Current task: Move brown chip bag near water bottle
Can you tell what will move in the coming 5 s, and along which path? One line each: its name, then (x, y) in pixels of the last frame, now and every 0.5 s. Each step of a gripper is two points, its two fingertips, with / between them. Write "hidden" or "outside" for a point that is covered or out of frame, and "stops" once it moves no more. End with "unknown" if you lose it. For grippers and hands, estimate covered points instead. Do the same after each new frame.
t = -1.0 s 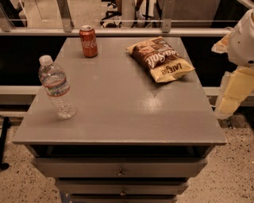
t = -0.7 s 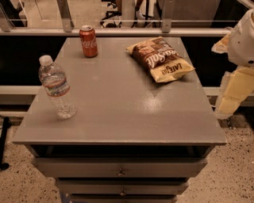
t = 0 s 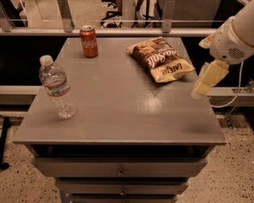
brown chip bag: (160, 60) (160, 60) (160, 60) (159, 59) (158, 58) (153, 59) (142, 62) (131, 65) (117, 69) (109, 76) (100, 84)
robot gripper with yellow fingers: (194, 97)/(200, 44) (179, 88)/(189, 45) (166, 81)/(180, 47) (163, 76)/(174, 52) (160, 71)/(167, 56) (154, 67)/(159, 59) (144, 66)/(149, 59) (133, 65)/(138, 58) (121, 68)/(126, 61) (114, 74)/(119, 66) (104, 81)/(110, 73)

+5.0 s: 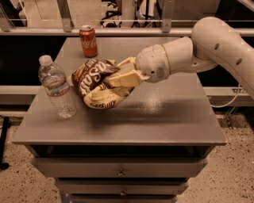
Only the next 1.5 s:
brown chip bag: (100, 84) (99, 88) stops
robot gripper with yellow fingers: (104, 81)/(110, 73) (103, 86)/(109, 78) (109, 99)/(108, 73) (116, 111)/(108, 67)

